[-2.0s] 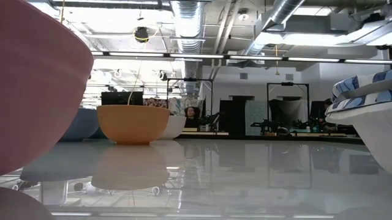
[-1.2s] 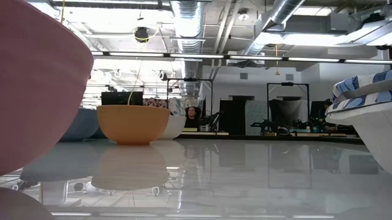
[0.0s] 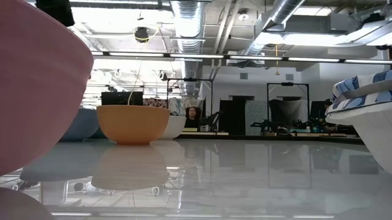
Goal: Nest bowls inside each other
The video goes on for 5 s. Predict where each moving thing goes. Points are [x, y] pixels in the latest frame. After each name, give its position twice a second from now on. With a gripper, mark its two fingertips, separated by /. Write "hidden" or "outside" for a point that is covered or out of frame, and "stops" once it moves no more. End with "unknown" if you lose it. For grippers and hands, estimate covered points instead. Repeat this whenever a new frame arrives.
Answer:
pink bowl: [37, 86] [37, 86] [37, 86] [37, 86] [37, 86] [37, 86] [37, 86] [37, 86] [37, 86] [41, 86] [47, 87]
robot's left gripper: [74, 22]/[69, 7] [47, 35]/[34, 18] [4, 34]/outside outside outside outside outside outside outside outside outside

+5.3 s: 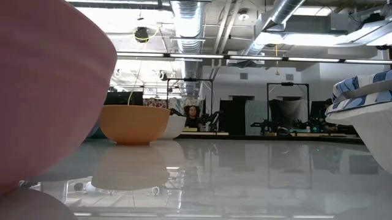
pink bowl: [50, 88] [51, 88] [60, 92] [68, 95] stops
blue-rimmed paper bowl: hidden hidden hidden hidden [132, 9] [140, 2] hidden hidden [186, 5] [216, 14] [227, 24]
robot's left gripper: outside outside outside [48, 61]/[48, 61] [101, 22]/[101, 22] outside outside outside [165, 10]/[165, 10] [191, 22]/[191, 22] [188, 40]/[188, 40]
robot's right gripper: outside outside outside outside outside outside outside/[277, 2] outside/[279, 6] [286, 11]/[292, 18] [283, 9]/[289, 17] [266, 20]/[278, 33]

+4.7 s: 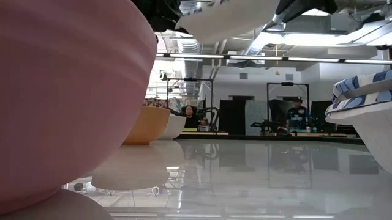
blue-rimmed paper bowl: [228, 18] [227, 27] [226, 37] [229, 42] [233, 45] [240, 44] [260, 25] [279, 7] [320, 5] [334, 9] [346, 10]
robot's left gripper: [194, 29]/[194, 29] [187, 44]/[187, 44] [189, 42]/[189, 42] [189, 43]/[189, 43] [193, 39]/[195, 36] [193, 35]/[199, 15] [199, 6]/outside outside outside outside outside
robot's right gripper: [275, 14]/[282, 23] [260, 12]/[272, 30] [249, 27]/[262, 42] [251, 38]/[257, 45] [257, 43]/[257, 43] [260, 44]/[260, 44] [277, 26]/[278, 26] [304, 11]/[304, 11] [333, 11]/[333, 11] [337, 22]/[337, 23] [342, 21]/[342, 22]

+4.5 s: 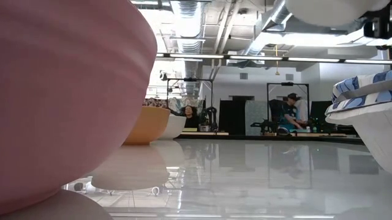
blue-rimmed paper bowl: [334, 9] [346, 10] [359, 12] [369, 32] [376, 79] [374, 86] [376, 82] [374, 86] stops
stack of blue-rimmed paper bowls: [369, 112] [369, 112] [369, 112] [369, 112] [370, 112] [371, 110] [373, 106] [373, 110] stops
robot's right gripper: [337, 22]/[337, 23] [342, 21]/[342, 22] outside outside outside outside outside outside outside outside outside

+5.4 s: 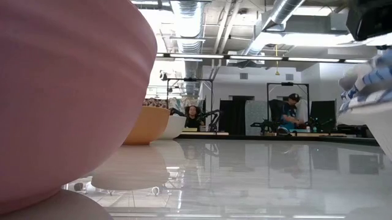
robot's left gripper: outside outside outside outside outside [139, 12]/[142, 0] [139, 12]/[142, 0] [139, 12]/[141, 0] [139, 12]/[141, 0] [138, 13]/[139, 2] [131, 18]/[130, 8]

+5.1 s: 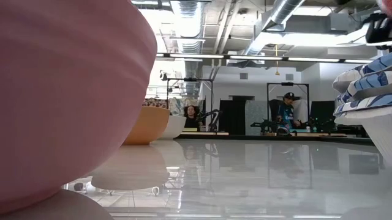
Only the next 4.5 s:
coral red bowl: [387, 5] [379, 18] [389, 15] [376, 29] [380, 33] [381, 39] [384, 42] [384, 43] [382, 44] [379, 46]

